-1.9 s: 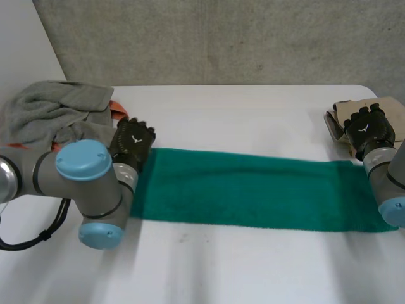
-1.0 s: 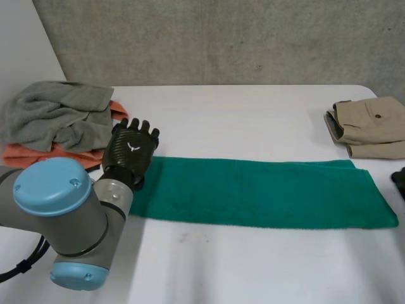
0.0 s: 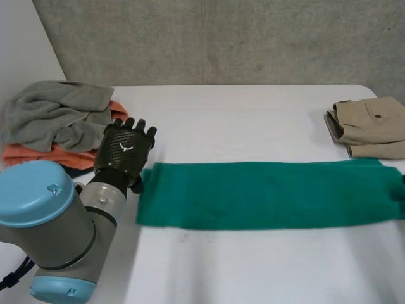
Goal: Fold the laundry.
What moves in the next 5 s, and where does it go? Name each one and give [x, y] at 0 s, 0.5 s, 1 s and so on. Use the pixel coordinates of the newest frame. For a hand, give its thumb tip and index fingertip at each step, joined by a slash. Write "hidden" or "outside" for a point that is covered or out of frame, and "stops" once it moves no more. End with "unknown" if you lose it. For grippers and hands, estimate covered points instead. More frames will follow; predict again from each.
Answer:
green towel: [275, 194] [274, 195] [235, 200] [229, 202] [235, 204] [239, 205] [232, 206] [215, 209] [211, 209] [205, 215] [205, 215]
left robot hand: [139, 191]/[153, 129] [131, 183]/[146, 118] [154, 176]/[170, 112] [168, 198]/[185, 140] [158, 219]/[176, 158] [152, 221]/[169, 158] [147, 211]/[163, 147] [138, 195]/[152, 128] [213, 189]/[229, 129] [178, 237]/[188, 187] [173, 196]/[190, 132]
right robot hand: [404, 204]/[404, 179] [310, 163]/[285, 132] [271, 199]/[243, 149] [291, 215]/[268, 174] [297, 213]/[275, 181] [313, 218]/[293, 186] [287, 227]/[263, 188] [212, 233]/[177, 181] [266, 192]/[258, 135] [234, 224]/[215, 173] [254, 196]/[232, 137]

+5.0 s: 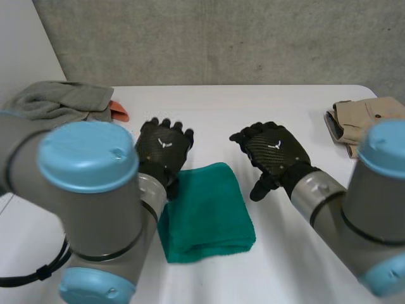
green towel: [205, 215] [205, 215] [198, 197] [297, 74] [370, 101] [382, 117] stops
grey towel: [63, 118] [63, 118] [63, 118] [63, 118] [63, 118] [63, 118] [63, 119] [63, 120] [188, 167] [269, 200] [269, 200]
left robot hand: [173, 196]/[190, 132] [187, 191]/[209, 123] [186, 190]/[209, 120] [208, 167]/[239, 88] [221, 174]/[258, 96] [219, 162]/[252, 80] [172, 147]/[196, 75] [65, 135]/[72, 96] [176, 176]/[197, 129] [235, 214]/[262, 155] [183, 223]/[193, 166]
right robot hand: [254, 196]/[232, 137] [229, 261]/[197, 208] [224, 221]/[203, 187] [322, 87]/[313, 59] [390, 116]/[390, 90] outside outside [308, 184]/[283, 124] [330, 173]/[309, 111] [341, 174]/[320, 112] [330, 203]/[298, 157]

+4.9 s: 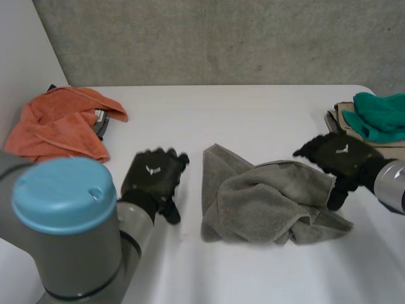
grey towel: [269, 200] [269, 200] [253, 161] [236, 172] [224, 186] [221, 188] [224, 183] [243, 165] [227, 191] [223, 190] [226, 179]
left robot hand: [175, 220]/[185, 158] [212, 234]/[222, 196] [195, 145]/[205, 114] [205, 154]/[214, 107] [148, 181]/[154, 127] [128, 210]/[134, 162] [131, 212]/[137, 166] [143, 196]/[148, 172] [127, 170]/[135, 146] [126, 177]/[134, 155] [131, 192]/[138, 174]
right robot hand: [332, 206]/[296, 154] [320, 190]/[306, 168] [350, 116]/[340, 100] [323, 104]/[313, 80] [298, 170]/[277, 125] [265, 184]/[252, 147] [275, 135]/[267, 115] [324, 85]/[310, 64] [345, 156]/[325, 138] [345, 186]/[325, 170] [341, 198]/[323, 183]

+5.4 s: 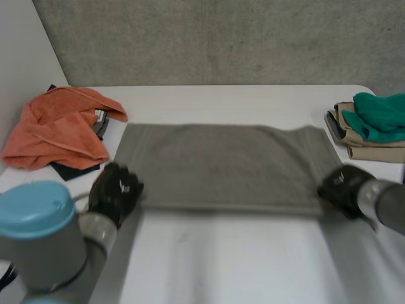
grey towel: [228, 170] [233, 171] [238, 172] [244, 174] [236, 176] [228, 178] [222, 181] [228, 184] [231, 187] [216, 189] [211, 191]
left robot hand: [134, 204]/[140, 190] [137, 187]/[145, 162] [139, 170]/[149, 133] [142, 153]/[154, 105] [136, 162]/[149, 107] [131, 171]/[145, 110] [149, 169]/[165, 107] [175, 179]/[193, 121] [173, 196]/[189, 138] [191, 160]/[207, 99] [182, 216]/[190, 168]
right robot hand: [339, 207]/[321, 193] [343, 197]/[325, 172] [347, 188]/[329, 151] [352, 178]/[333, 129] [283, 186]/[265, 148] [214, 193]/[197, 168] [205, 197]/[185, 164] [269, 186]/[248, 143] [281, 170]/[267, 136] [251, 170]/[237, 110] [240, 209]/[221, 164]

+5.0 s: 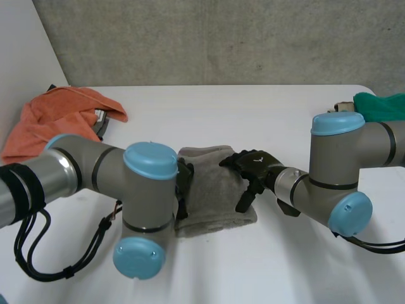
green towel: [382, 118] [382, 118] hidden hidden hidden [383, 129] stops
grey towel: [211, 191] [210, 191] [234, 152] [265, 102] [313, 84] [385, 112] stops
orange towel: [61, 129] [61, 129] [61, 129] [61, 129] [61, 129] [61, 129] [61, 129] [61, 129] [63, 128] [167, 159] [229, 177]
left robot hand: [182, 216]/[190, 168] [186, 182]/[204, 118] [194, 167]/[216, 97] [203, 157]/[227, 83] [213, 157]/[241, 81] [225, 172]/[258, 98] [186, 144]/[212, 69] [116, 92]/[130, 21] [65, 148]/[68, 120] [147, 171]/[165, 123] [197, 186]/[223, 125]
right robot hand: [240, 209]/[221, 164] [242, 224]/[211, 169] [262, 174]/[237, 129] [286, 109]/[271, 78] [301, 70]/[292, 47] outside outside [332, 94]/[324, 14] [286, 219]/[250, 165] [310, 194]/[284, 136] [324, 179]/[304, 118]

